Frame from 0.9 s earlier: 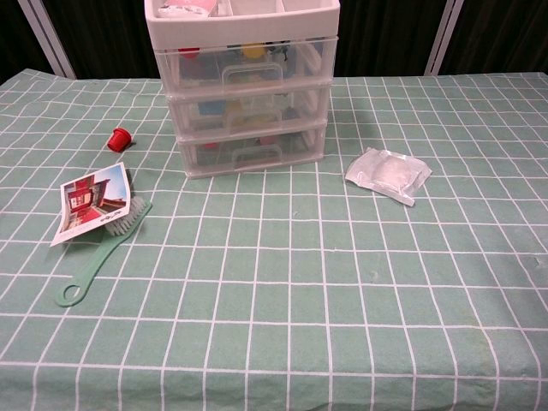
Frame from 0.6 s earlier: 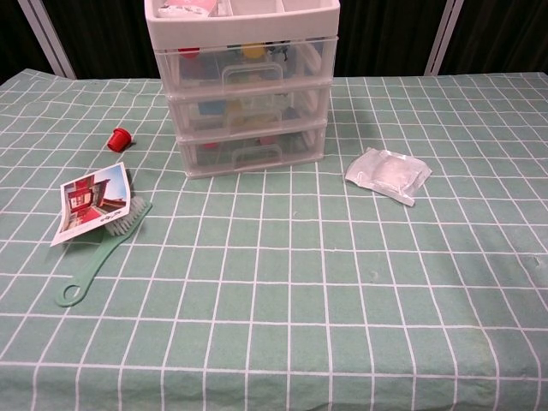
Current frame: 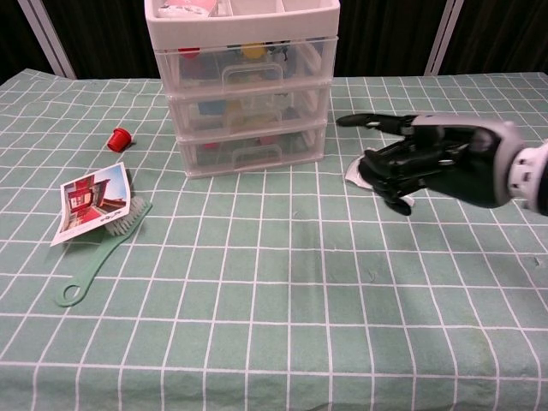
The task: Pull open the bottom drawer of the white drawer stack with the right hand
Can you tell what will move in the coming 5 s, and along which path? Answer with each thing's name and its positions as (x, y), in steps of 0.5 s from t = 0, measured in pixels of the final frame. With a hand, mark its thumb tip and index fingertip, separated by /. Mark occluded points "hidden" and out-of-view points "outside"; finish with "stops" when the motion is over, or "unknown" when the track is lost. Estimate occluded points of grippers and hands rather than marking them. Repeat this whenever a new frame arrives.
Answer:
clear plastic drawer: (253, 146) (253, 146) (253, 146) (252, 146) (252, 151) (252, 151) (252, 151) (253, 157) (257, 171) (258, 178) (259, 180)
pink binder clip: (267, 140) (267, 140) (267, 140) (266, 141) (266, 146) (266, 146) (266, 146) (268, 152) (272, 174) (274, 182) (275, 185)
right robot hand: (407, 212)/(337, 122) (284, 214)/(258, 154) (267, 215)/(238, 160) (268, 217)/(232, 164) (291, 224)/(238, 167) (342, 202)/(264, 137) (359, 188)/(280, 138) (369, 190)/(306, 141) (397, 211)/(300, 173) (413, 199)/(302, 158) (319, 167)/(265, 110)

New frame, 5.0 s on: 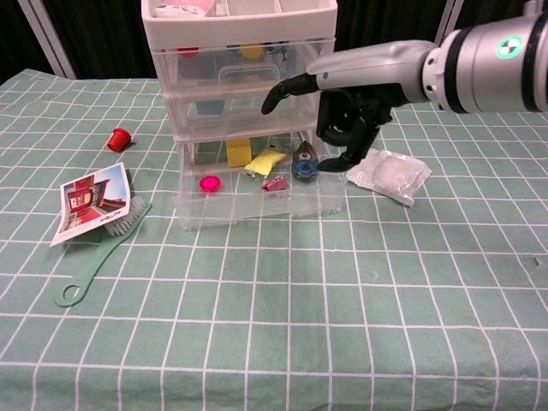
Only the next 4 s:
pink binder clip: (275, 185) (275, 185) (275, 185) (276, 186) (275, 179) (264, 144) (254, 212) (252, 278) (252, 278)
right robot hand: (319, 167)/(265, 110) (288, 165)/(247, 141) (289, 187)/(257, 174) (287, 188)/(267, 182) (283, 180)/(267, 175) (270, 146)/(253, 137) (261, 214)/(241, 205) (292, 245)/(188, 170) (546, 188)/(531, 130)

